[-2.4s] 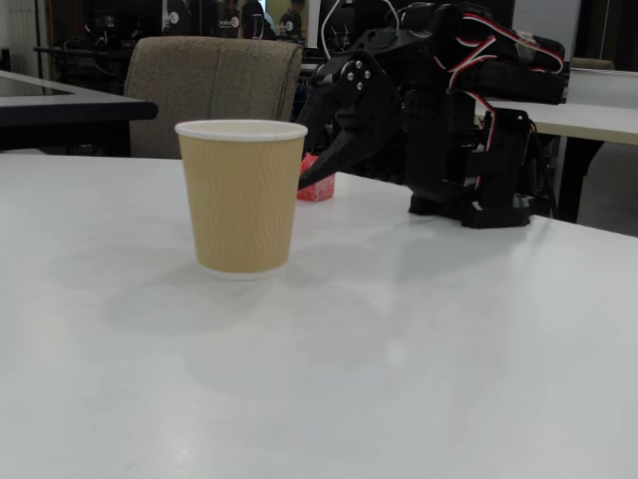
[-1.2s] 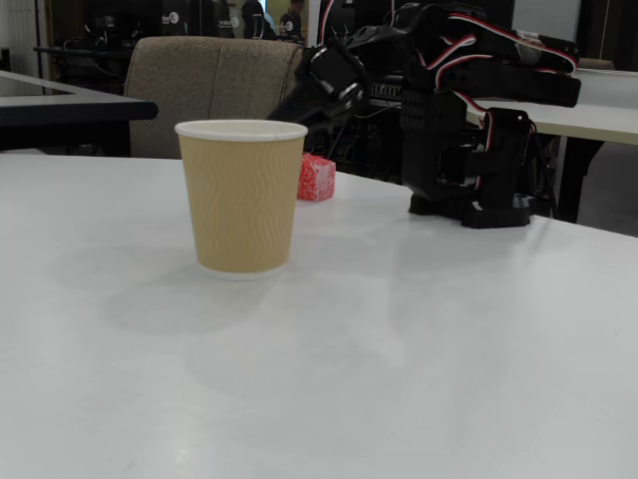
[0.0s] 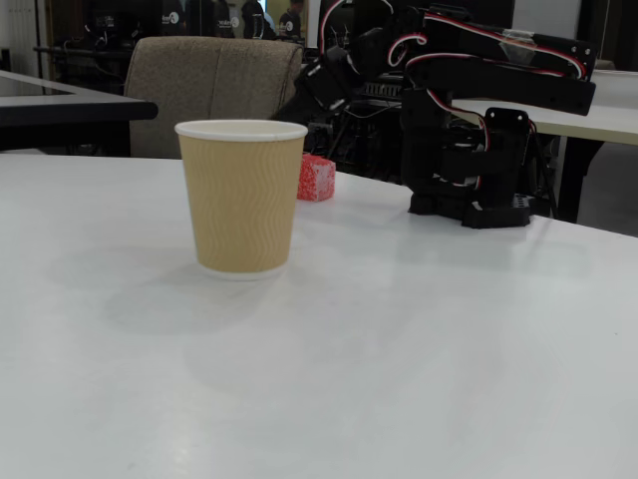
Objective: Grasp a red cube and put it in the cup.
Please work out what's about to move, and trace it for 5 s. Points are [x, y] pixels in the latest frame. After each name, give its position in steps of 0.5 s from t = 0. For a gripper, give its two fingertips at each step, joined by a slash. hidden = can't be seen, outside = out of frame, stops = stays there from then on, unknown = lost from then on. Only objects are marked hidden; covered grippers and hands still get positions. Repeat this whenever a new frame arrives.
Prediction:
red cube: [313, 178] [313, 178] [313, 178] [313, 178] [313, 178] [313, 178] [311, 176] [310, 174] [249, 117] [210, 79] [215, 70]
gripper: [265, 123]/[258, 133] [295, 143]/[280, 169] [310, 156]/[297, 183] [323, 168]/[311, 193] [318, 164]/[308, 188] [308, 153]/[297, 176] [318, 163]/[310, 184] [319, 163]/[315, 172] [257, 114]/[254, 122] [210, 79]/[210, 86] [215, 85]/[222, 93]

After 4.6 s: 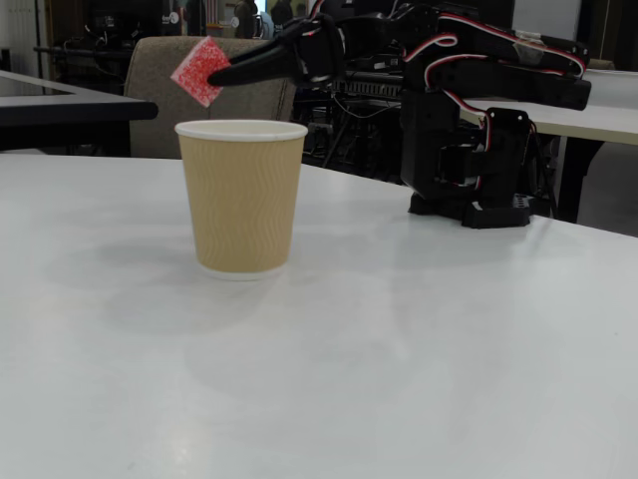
red cube: [203, 72] [218, 70] [241, 66] [244, 50] [242, 64] hidden hidden hidden hidden hidden hidden
gripper: [207, 77]/[208, 85] [218, 83]/[227, 91] [238, 84]/[252, 92] [242, 73]/[257, 78] [240, 87]/[254, 91] [239, 94]/[267, 99] [219, 105]/[227, 91] [232, 134]/[232, 134] [266, 176]/[266, 176] [295, 199]/[295, 199] [298, 200]/[298, 200]

